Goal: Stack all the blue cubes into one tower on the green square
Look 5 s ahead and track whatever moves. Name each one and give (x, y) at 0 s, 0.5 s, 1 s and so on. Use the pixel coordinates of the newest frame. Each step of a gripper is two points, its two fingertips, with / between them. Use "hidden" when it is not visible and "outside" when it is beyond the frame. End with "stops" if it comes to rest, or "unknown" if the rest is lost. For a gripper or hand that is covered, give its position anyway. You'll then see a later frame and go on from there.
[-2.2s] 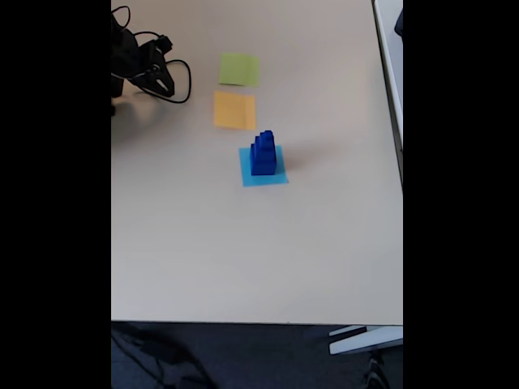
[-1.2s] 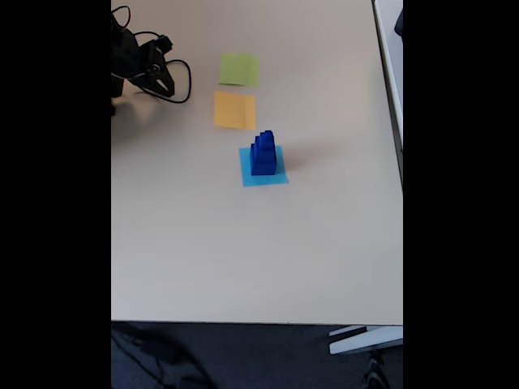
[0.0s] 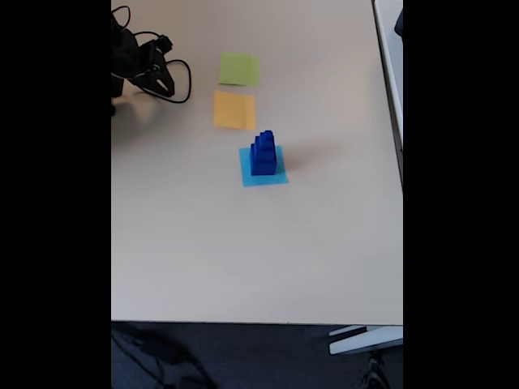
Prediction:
gripper: (170, 96)/(170, 96) (170, 96)/(170, 96) (170, 96)/(170, 96) (185, 89)/(185, 89) (198, 70)/(198, 70) (194, 59)/(194, 59) (191, 70)/(191, 70) (189, 75)/(189, 75) (187, 78)/(187, 80) (204, 70)/(204, 75) (224, 64)/(225, 73)

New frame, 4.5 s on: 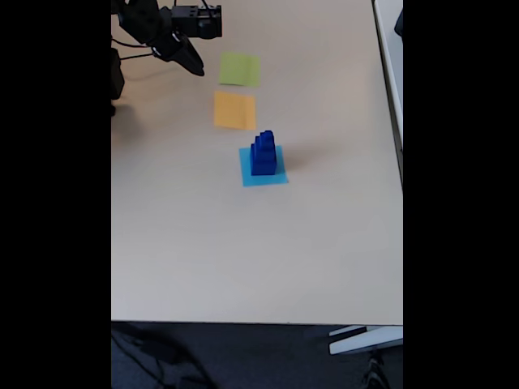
gripper: (204, 70)/(204, 75) (224, 64)/(225, 73) (238, 62)/(239, 71) (253, 56)/(254, 64) (259, 66)/(260, 75) (269, 76)/(270, 88) (276, 92)/(278, 105) (276, 104)/(277, 117) (274, 116)/(275, 129) (271, 124)/(273, 138) (269, 129)/(271, 141)

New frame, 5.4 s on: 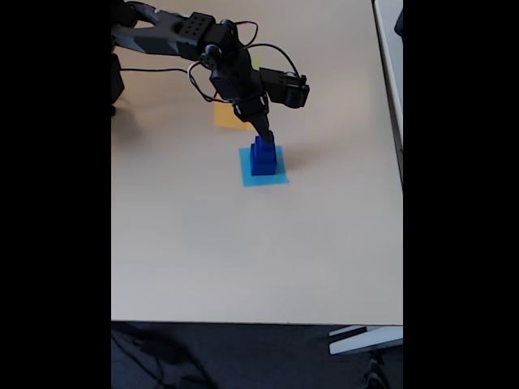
tiny blue cube: (268, 134) (268, 133) (268, 133) (269, 132) (270, 126) (266, 97) (250, 84) (239, 91) (235, 100) (234, 106) (235, 108)
gripper: (269, 129)/(271, 140) (269, 129)/(270, 137) (269, 129)/(270, 136) (269, 129)/(269, 132) (270, 125)/(271, 126) (273, 94)/(274, 96) (250, 82)/(250, 84) (243, 94)/(243, 96) (238, 102)/(238, 103) (236, 106)/(236, 108) (237, 109)/(237, 111)

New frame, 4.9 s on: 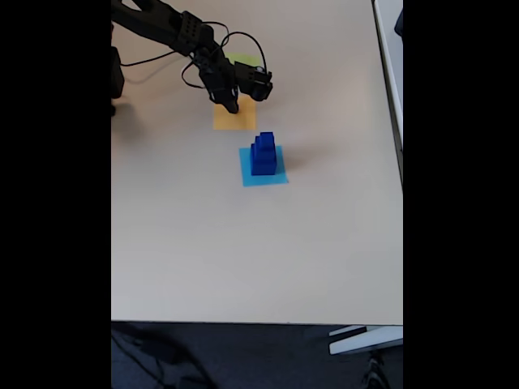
gripper: (237, 109)/(237, 111) (238, 108)/(238, 111) (240, 107)/(241, 117) (282, 78)/(288, 89) (298, 68)/(305, 79) (295, 73)/(299, 80) (283, 92)/(287, 108) (273, 117)/(276, 133) (268, 130)/(270, 146) stops

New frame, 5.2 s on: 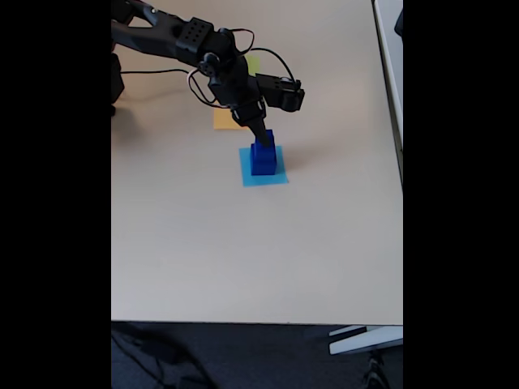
small blue cube: (267, 139) (266, 135) (268, 130) (278, 90) (265, 60) (250, 51) (250, 51) (249, 58) (245, 61) stops
gripper: (266, 133)/(268, 144) (266, 132)/(267, 139) (268, 127)/(270, 132) (280, 86)/(283, 90) (264, 58)/(265, 63) (250, 52)/(250, 58) (250, 49)/(250, 55) (249, 57)/(248, 62) (247, 60)/(246, 66) (240, 65)/(238, 70) (242, 63)/(240, 69)

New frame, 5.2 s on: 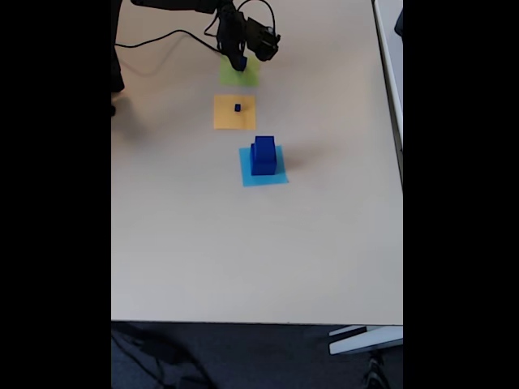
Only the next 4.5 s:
gripper: (242, 63)/(241, 68) (243, 62)/(241, 70) (251, 57)/(251, 68) (266, 59)/(267, 70) (257, 79)/(258, 90) (247, 89)/(248, 99) (243, 99)/(245, 109) (242, 102)/(243, 112) (240, 105)/(241, 114) (237, 105)/(238, 113)

